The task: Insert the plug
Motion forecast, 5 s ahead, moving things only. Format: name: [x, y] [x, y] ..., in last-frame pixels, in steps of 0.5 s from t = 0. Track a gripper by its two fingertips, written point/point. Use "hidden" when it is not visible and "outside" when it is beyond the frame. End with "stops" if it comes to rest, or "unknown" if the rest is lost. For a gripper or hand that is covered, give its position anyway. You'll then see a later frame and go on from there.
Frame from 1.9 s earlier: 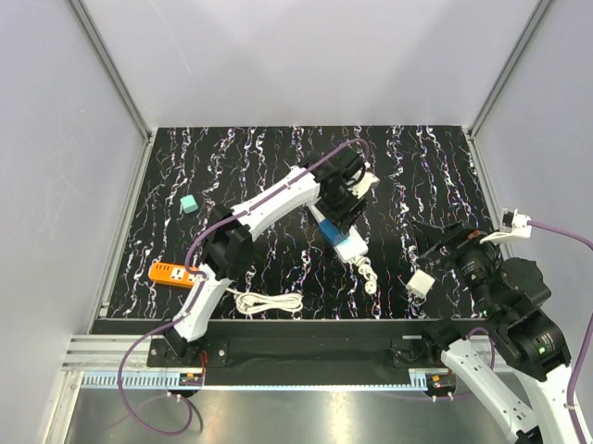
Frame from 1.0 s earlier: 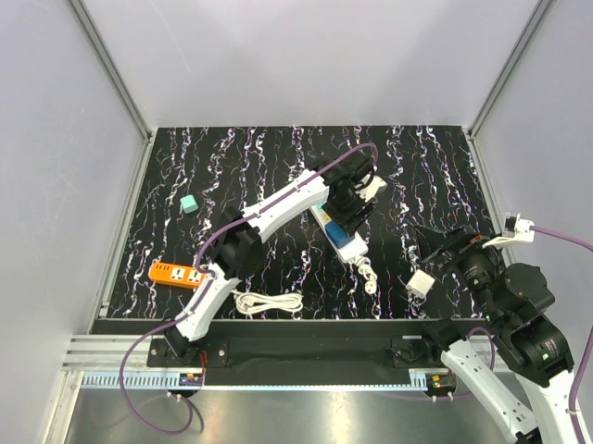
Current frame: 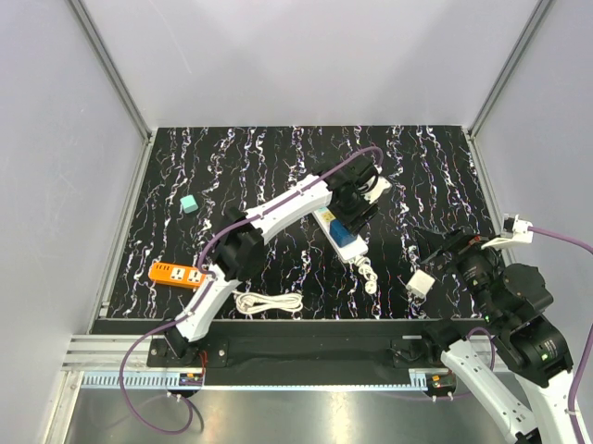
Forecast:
white power strip: [325, 215] [325, 218] [322, 225] [317, 230] [318, 239] [323, 255] stops
blue cube adapter: [342, 232] [342, 233] [339, 239] [338, 244] hidden hidden hidden hidden hidden hidden hidden
white cube adapter: hidden hidden [298, 199] [290, 205] [290, 216] [296, 233] stops
robot's left gripper: [343, 221]/[355, 235] [342, 222]/[355, 236] [339, 225]/[354, 238] [335, 229]/[351, 240] [336, 230]/[353, 239] [344, 250]/[362, 258] [336, 262]/[360, 275] [335, 266]/[361, 284] [340, 265]/[365, 285] [337, 258]/[363, 279] [357, 261]/[357, 261]
robot's right gripper: [414, 226]/[442, 231] [413, 227]/[441, 232] [413, 229]/[440, 235] [409, 230]/[436, 237] [403, 230]/[429, 239] [401, 231]/[427, 241] stops

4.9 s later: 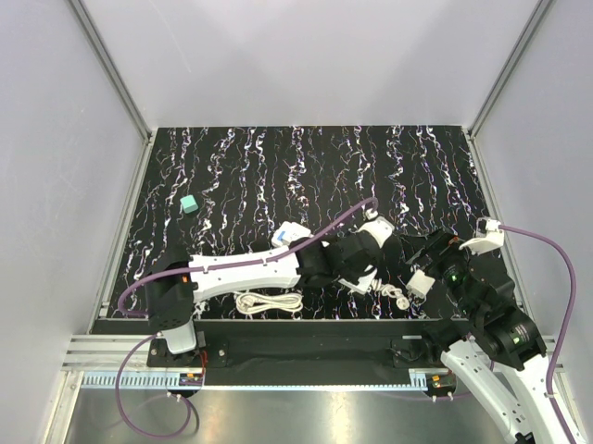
white power strip: [324, 258] [324, 258] [324, 258] [323, 257] [313, 252] stops
blue cube adapter: hidden [351, 267] [351, 267] [349, 266] [340, 260] stops
white cube adapter: [296, 238] [296, 238] [296, 238] [294, 237] [284, 234] [282, 233] [282, 233] [282, 233] [282, 233] hidden hidden
small teal plug: [189, 203] [189, 203] [189, 203] hidden hidden [191, 207] [191, 207] [195, 207] hidden [312, 232] [322, 245]
robot's left gripper: [358, 263]/[358, 263] [356, 265]/[356, 265] [310, 225]/[328, 233] [219, 212]/[240, 207] [174, 216]/[198, 200] [176, 209]/[199, 198] [181, 210]/[200, 204] [190, 207]/[201, 204] [248, 185]/[262, 190] [301, 231]/[310, 243] [313, 243]/[320, 257]
robot's right gripper: [400, 235]/[425, 245] [399, 235]/[424, 245] [373, 240]/[392, 247] [352, 255]/[364, 262] [345, 246]/[354, 254] [349, 226]/[364, 236] [349, 226]/[368, 235] [352, 223]/[372, 231] [339, 214]/[358, 220] [327, 217]/[340, 221] [319, 228]/[329, 233]

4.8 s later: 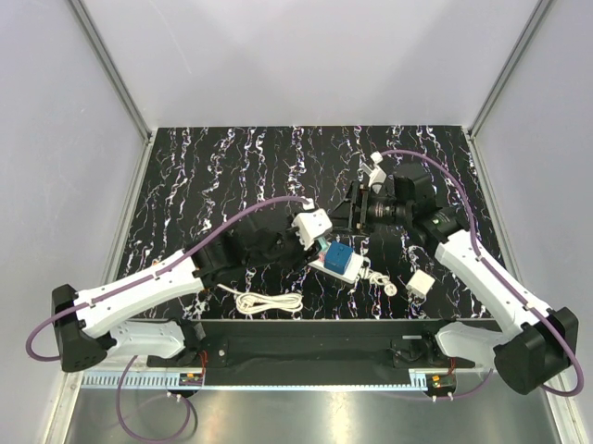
small teal plug: [322, 245] hidden hidden hidden [322, 222] [325, 216] [323, 218] [310, 206] [305, 225] hidden hidden
robot's left gripper: [311, 241]/[318, 255] [311, 246]/[317, 260] [315, 241]/[322, 256] [310, 230]/[326, 260] [315, 212]/[321, 221] [322, 216]/[322, 219] [321, 220]/[323, 224] [305, 203]/[308, 212] [301, 218]/[300, 227] [315, 236]/[311, 244] [311, 243]/[307, 250]
robot's right gripper: [320, 225]/[330, 230] [323, 244]/[326, 245] [322, 250]/[325, 251] [322, 242]/[325, 243] [324, 229]/[324, 227] [327, 224]/[326, 221] [327, 231]/[328, 226] [345, 241]/[355, 234] [370, 234]/[391, 232] [399, 229]/[423, 230] [404, 228]/[429, 230]

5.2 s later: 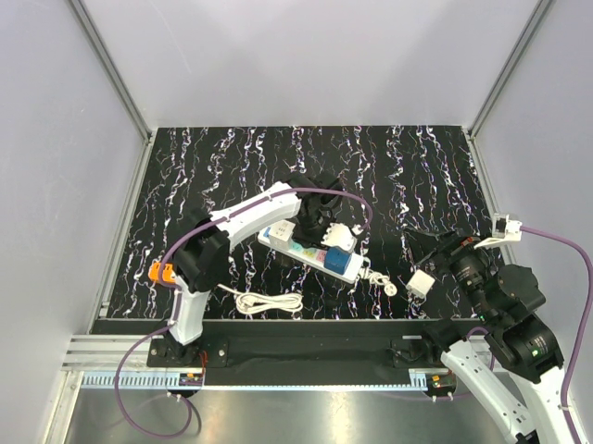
white power strip: [311, 251] [311, 251] [311, 251] [311, 251] [311, 251] [311, 251] [311, 251] [309, 245] [305, 238] [302, 231] [302, 231]
blue cube adapter: [338, 257] [338, 257] [338, 257] [339, 257] [339, 257] [339, 257] [339, 257] [336, 250] [333, 242] [330, 234] [330, 234]
white cube adapter: [282, 233] [282, 233] [282, 233] [283, 234] [283, 234] [283, 234] [283, 234] [280, 229] [276, 223] [272, 217] [272, 217]
small teal plug: hidden hidden hidden hidden [311, 246] [311, 246] hidden hidden hidden [302, 226] [302, 226]
robot's left gripper: [312, 240]/[308, 247] [313, 240]/[309, 247] [314, 244]/[311, 251] [319, 240]/[313, 254] [323, 204]/[316, 235] [218, 153]/[249, 161] [192, 210]/[213, 192] [198, 206]/[223, 193] [225, 204]/[256, 205] [237, 208]/[265, 213] [247, 213]/[273, 219]
robot's right gripper: [404, 227]/[429, 230] [407, 227]/[432, 230] [408, 227]/[433, 230] [407, 227]/[432, 230] [389, 229]/[414, 234] [341, 249]/[343, 250] [302, 259]/[305, 259] [294, 245]/[297, 244] [294, 221]/[313, 220] [384, 247]/[412, 266] [405, 273]/[431, 293]

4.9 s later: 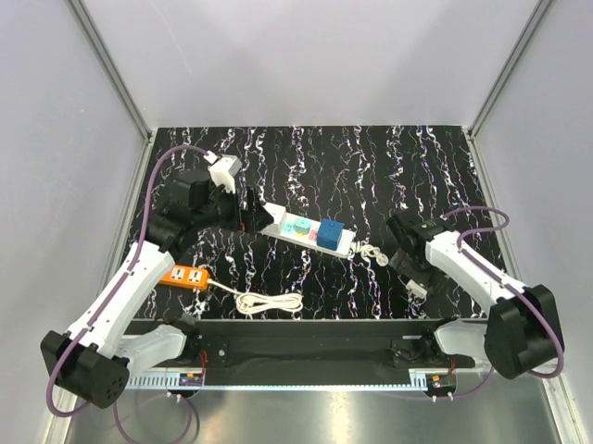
white cube plug: [420, 284] [413, 281] [366, 234] [348, 232] [346, 242] [346, 242] [349, 238] [345, 236] [344, 230] [305, 197] [260, 143]
robot's left gripper: [246, 212]/[272, 218] [252, 214]/[275, 221] [274, 208]/[287, 223] [303, 202]/[297, 234] [342, 196]/[323, 226] [366, 223]/[346, 237] [361, 228]/[340, 243] [359, 230]/[336, 248] [352, 234]/[342, 242] [310, 201]/[306, 203] [264, 112]/[267, 117]
robot's right gripper: [402, 273]/[429, 293] [408, 279]/[421, 288] [358, 236]/[370, 243] [350, 236]/[347, 239] [351, 250]/[345, 251] [350, 250]/[343, 252] [351, 247]/[344, 247] [351, 244]/[344, 246] [350, 238]/[341, 241] [348, 220]/[341, 224] [343, 216]/[339, 221]

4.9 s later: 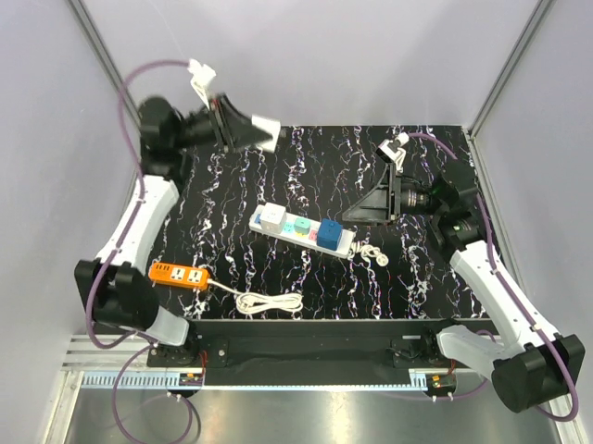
white cube plug: [266, 133] [223, 207] [192, 254] [170, 258] [158, 281] [177, 255] [194, 227] [191, 210] [200, 230] [204, 231] [206, 232]
orange power strip: [179, 276] [179, 276] [179, 276] [179, 276] [180, 275] [199, 254] [215, 236] stops
robot's left gripper: [271, 132]/[271, 135] [202, 176]/[213, 174] [189, 253]/[200, 252] [167, 260]/[175, 252] [151, 290]/[155, 280] [163, 278]/[167, 269] [192, 228]/[200, 222] [192, 204]/[201, 209] [204, 227]/[210, 234] stops
robot's right gripper: [344, 217]/[339, 221] [340, 222]/[342, 226] [335, 225]/[343, 232] [338, 228]/[346, 233] [338, 229]/[346, 235] [338, 231]/[347, 238] [337, 230]/[348, 238] stops

